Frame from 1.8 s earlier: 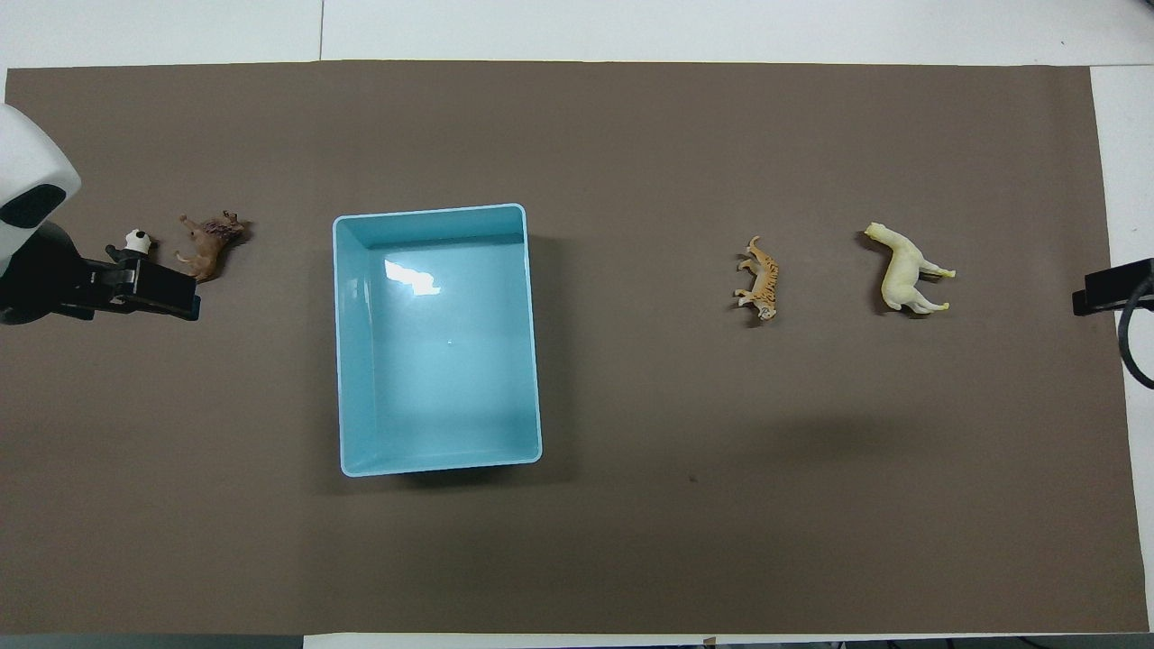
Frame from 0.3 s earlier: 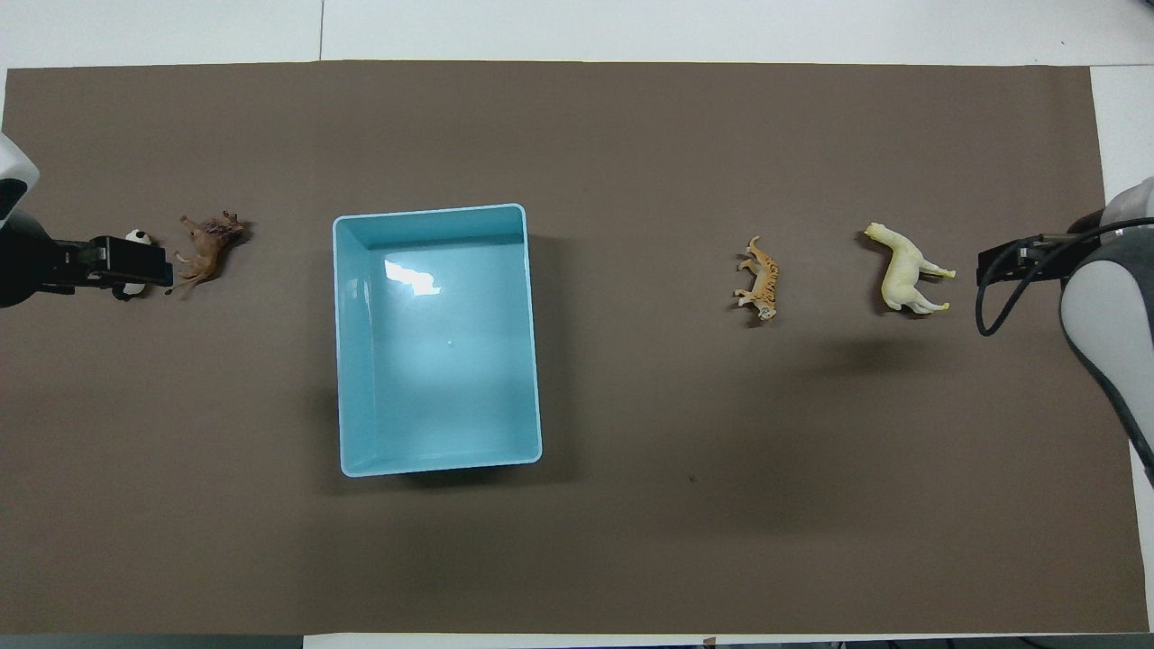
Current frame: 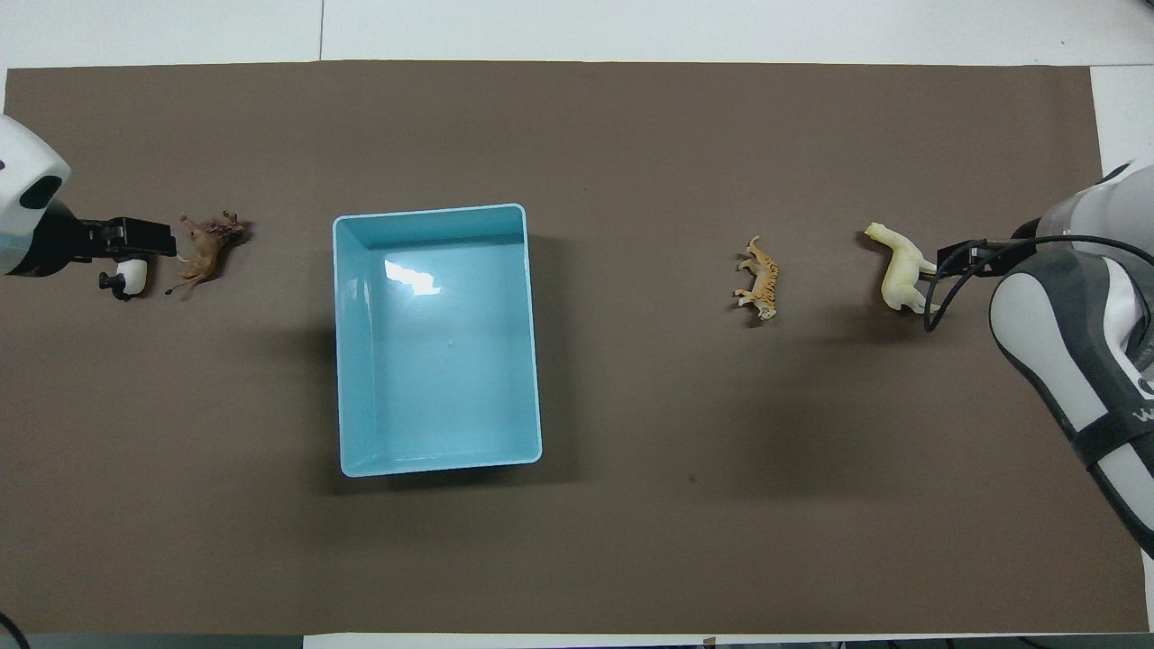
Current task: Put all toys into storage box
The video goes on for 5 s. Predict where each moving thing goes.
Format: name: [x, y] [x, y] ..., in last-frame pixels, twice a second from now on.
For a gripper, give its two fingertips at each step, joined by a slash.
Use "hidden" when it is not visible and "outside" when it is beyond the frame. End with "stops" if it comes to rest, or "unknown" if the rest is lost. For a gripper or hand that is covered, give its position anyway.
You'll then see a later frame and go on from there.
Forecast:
brown toy lion: [209, 249] [209, 249] [209, 249] [209, 249] [214, 247] [209, 235] [347, 298] [404, 341] [424, 368] stops
cream toy llama: [905, 270] [905, 270] [905, 270] [905, 270] [902, 270] [892, 269] [889, 267] [898, 270] [907, 259] [799, 205] [529, 223]
robot's left gripper: [162, 246]/[81, 253] [221, 230]/[154, 230] [216, 232]/[150, 228] [231, 242]/[168, 238] [235, 246]/[189, 243] [224, 240]/[220, 240] [363, 296]/[362, 296] [418, 334]/[366, 350] [367, 309]/[290, 330] [133, 257]/[50, 252] [152, 251]/[83, 248]
robot's right gripper: [1014, 275]/[943, 270] [975, 266]/[908, 262] [940, 267]/[876, 267] [937, 272]/[874, 271] [936, 273]/[873, 272] [917, 275]/[854, 274] [916, 286]/[852, 282] [896, 287]/[866, 284] [886, 277]/[881, 277] [795, 213]/[788, 212] [457, 261]/[450, 259]

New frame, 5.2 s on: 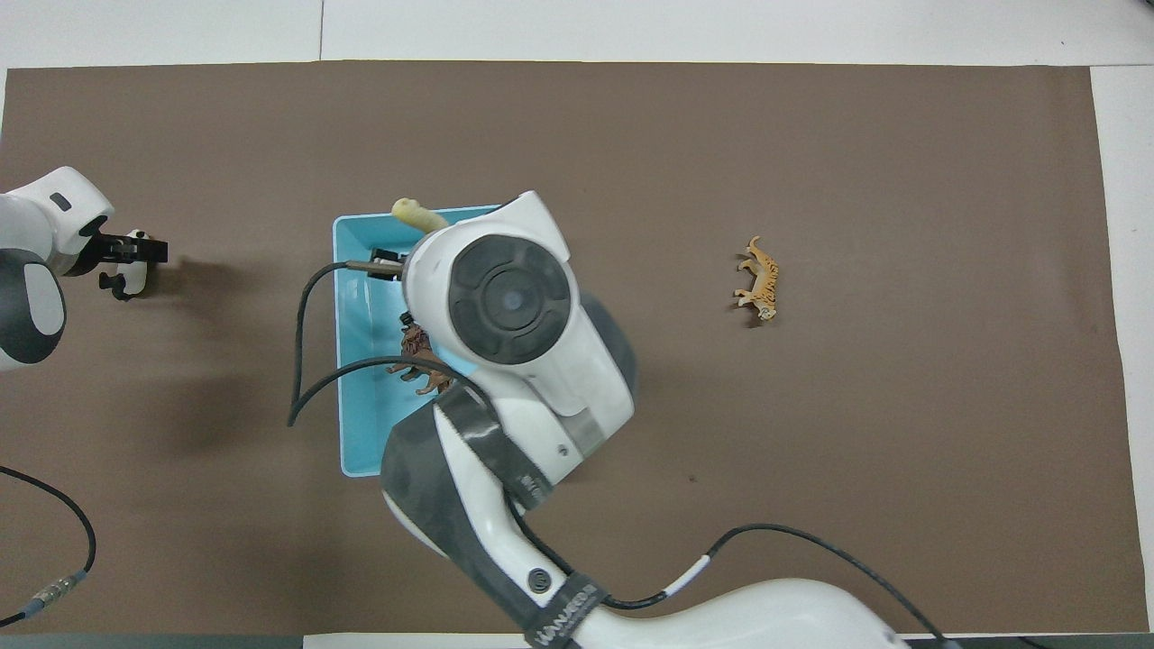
brown toy lion: [424, 368] hidden [424, 391] [424, 391] [424, 393] [425, 396] [426, 397] [426, 397] [426, 397] hidden [420, 400]
toy panda: [130, 265] [130, 265] [130, 258] [261, 256] [380, 271] [490, 295] [503, 297] [503, 297] hidden hidden [503, 297]
cream toy llama: [438, 254] [406, 289] [407, 303] [407, 303] [406, 307] stops
orange toy tiger: [759, 279] [759, 279] [759, 279] hidden hidden [763, 279] [747, 265] [665, 226] [433, 303] hidden [478, 380]
robot's left gripper: [154, 252]/[86, 250] [159, 262]/[100, 260] [142, 247]/[106, 247] [280, 232]/[242, 243] [433, 289]/[376, 311] [313, 259]/[232, 281] [165, 327]/[61, 330] [176, 328]/[76, 331] stops
robot's right gripper: [398, 300]/[391, 299] [417, 313]/[360, 295] [558, 240]/[485, 208] [765, 205]/[701, 179] [793, 262]/[732, 243] [792, 272]/[736, 262] [772, 268]/[737, 261] [572, 216]/[527, 201] [440, 277]/[397, 271] [453, 286]/[378, 262] [723, 151]/[641, 119]

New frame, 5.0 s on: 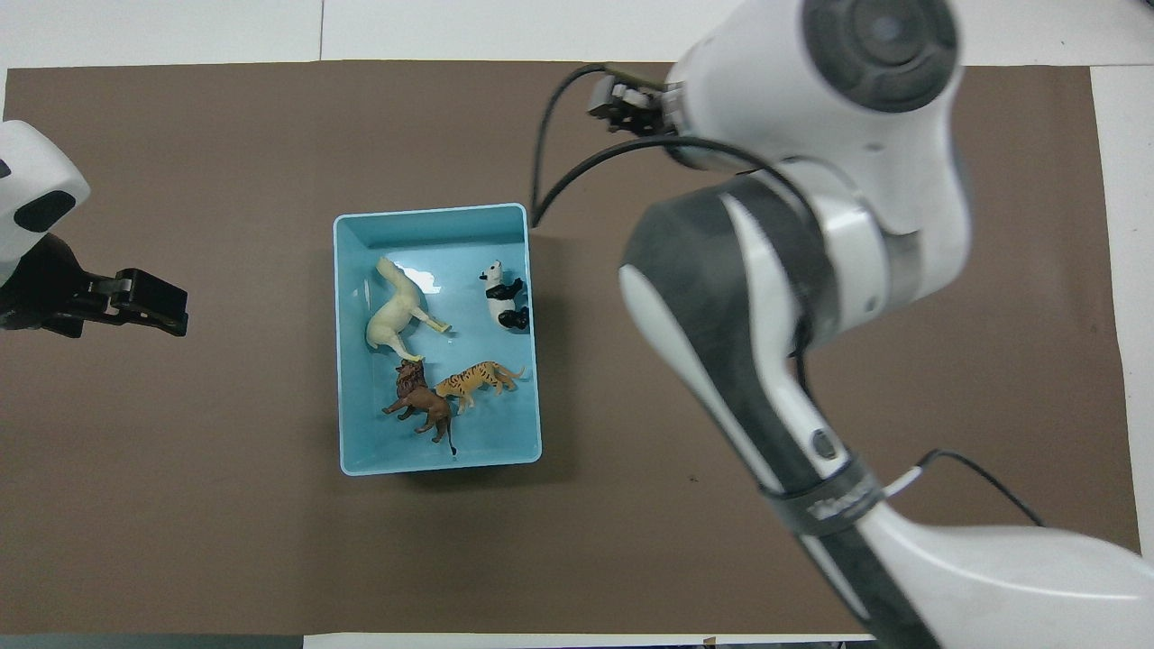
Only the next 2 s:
robot's right gripper: [710, 155]/[628, 121] [974, 136]/[889, 133] [1117, 249]/[1031, 243] outside/[1085, 285] unknown

